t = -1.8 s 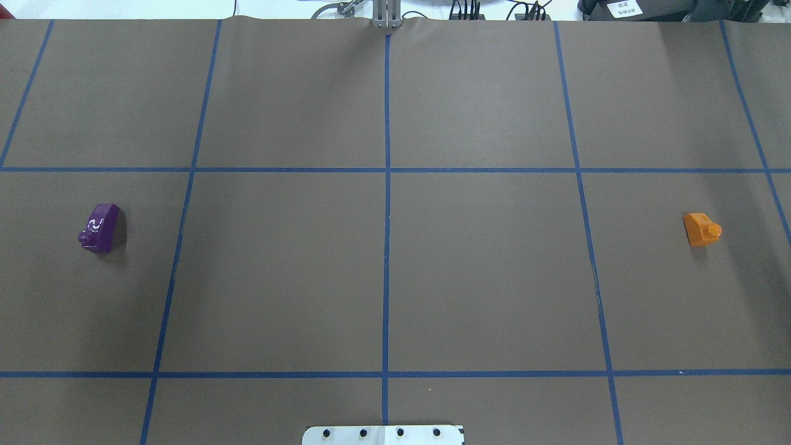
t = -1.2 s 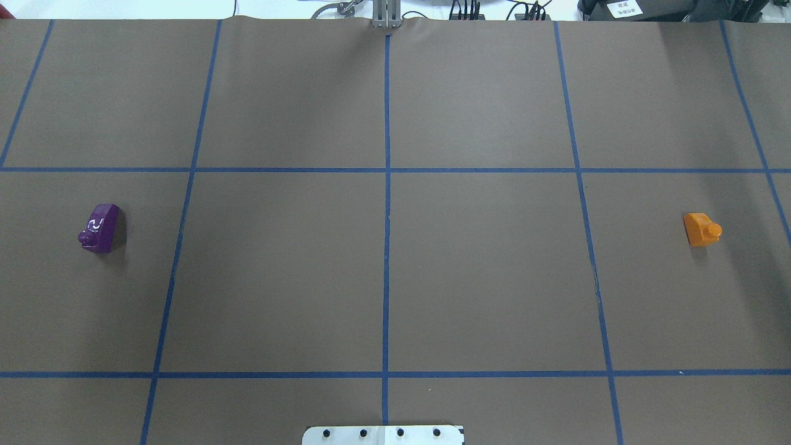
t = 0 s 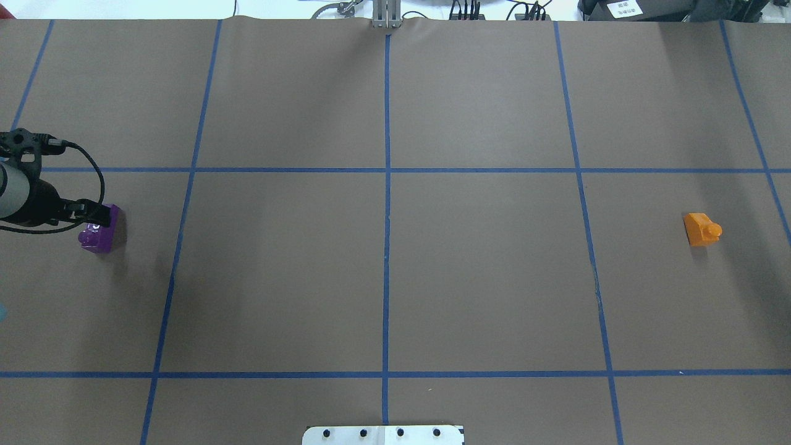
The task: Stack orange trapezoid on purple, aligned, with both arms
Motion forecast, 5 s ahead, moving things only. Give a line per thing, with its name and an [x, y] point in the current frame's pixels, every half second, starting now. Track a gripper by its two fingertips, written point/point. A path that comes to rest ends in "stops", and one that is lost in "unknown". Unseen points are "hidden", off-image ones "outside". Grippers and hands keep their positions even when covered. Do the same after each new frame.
purple trapezoid block: [100, 229] [101, 229] [103, 229] [126, 219] [201, 203] [302, 198] [358, 200] [393, 204] stops
robot's left gripper: [59, 219]/[108, 221] [69, 229]/[114, 231] [86, 236]/[110, 238] [106, 238]/[123, 239] [190, 208]/[208, 210] [304, 202]/[321, 208] [372, 194]/[387, 202] [383, 206]/[397, 214] [377, 206]/[393, 217] [373, 185]/[410, 208] [364, 154]/[405, 176]
robot's right gripper: outside outside outside outside outside outside outside outside outside outside [788, 128]/outside

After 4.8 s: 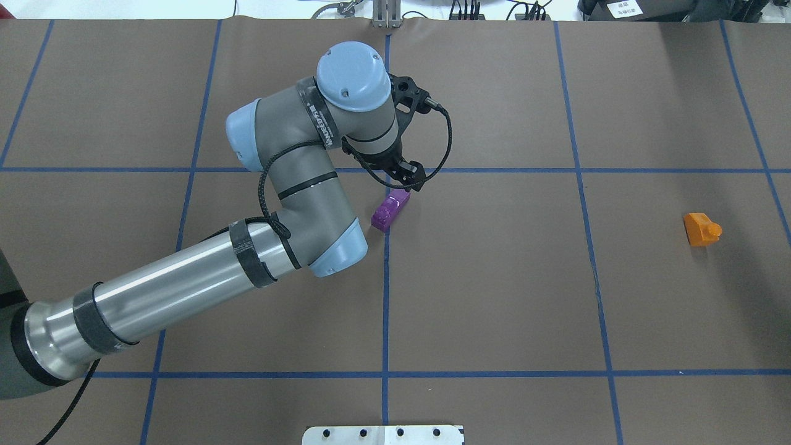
orange trapezoid block: [702, 229] [702, 229] [702, 229] [702, 229] [702, 229] [702, 229] [702, 229] [699, 228] [679, 190] [614, 138] [500, 138]
robot's left gripper: [369, 164]/[409, 186] [346, 135]/[392, 156] [332, 132]/[378, 153] [328, 133]/[375, 154] [325, 135]/[371, 156] [322, 136]/[368, 157] [322, 136]/[368, 157] [321, 136]/[368, 158] [302, 140]/[348, 161] [232, 128]/[277, 151] [91, 103]/[134, 132]
robot's right gripper: outside [742, 156]/[788, 164] [702, 198]/[748, 200] [692, 222]/[737, 221] [687, 230]/[730, 229] [689, 233]/[723, 232] [688, 233]/[721, 232] [692, 232]/[709, 232] [682, 198]/[698, 200] [606, 131]/[624, 135] [474, 134]/[492, 140]

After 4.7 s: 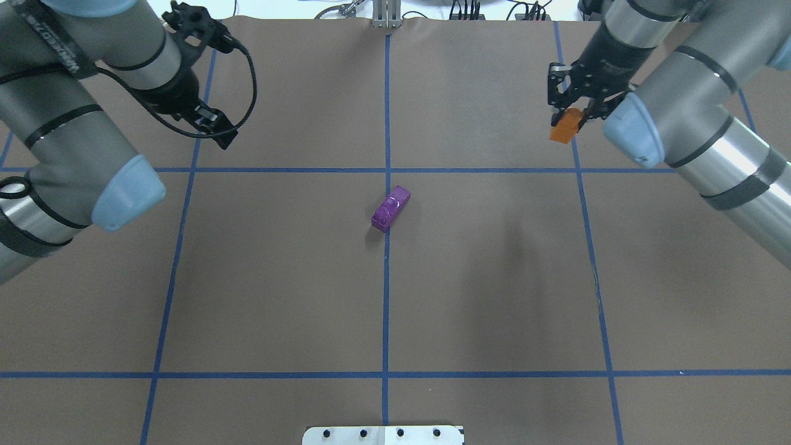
orange trapezoid block: [567, 124] [450, 148] [409, 180] [383, 192] [380, 202] [382, 205] stops
robot's left gripper: [180, 116]/[223, 143] [25, 103]/[69, 132] outside outside stops
robot's right gripper: [551, 124]/[569, 129] [436, 148]/[454, 156] [402, 181]/[419, 190] [377, 190]/[391, 200] [373, 200]/[386, 211] [376, 203]/[389, 214] stops

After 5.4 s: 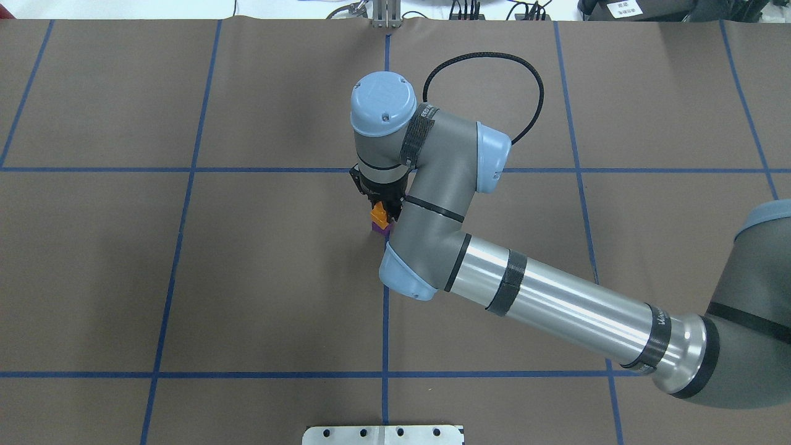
robot's right gripper: [378, 208]/[391, 219] [378, 210]/[391, 220] [373, 211]/[387, 220] [372, 209]/[388, 221] [361, 187]/[397, 215] [417, 140]/[462, 166] [569, 114]/[622, 127] [737, 123]/outside outside outside outside

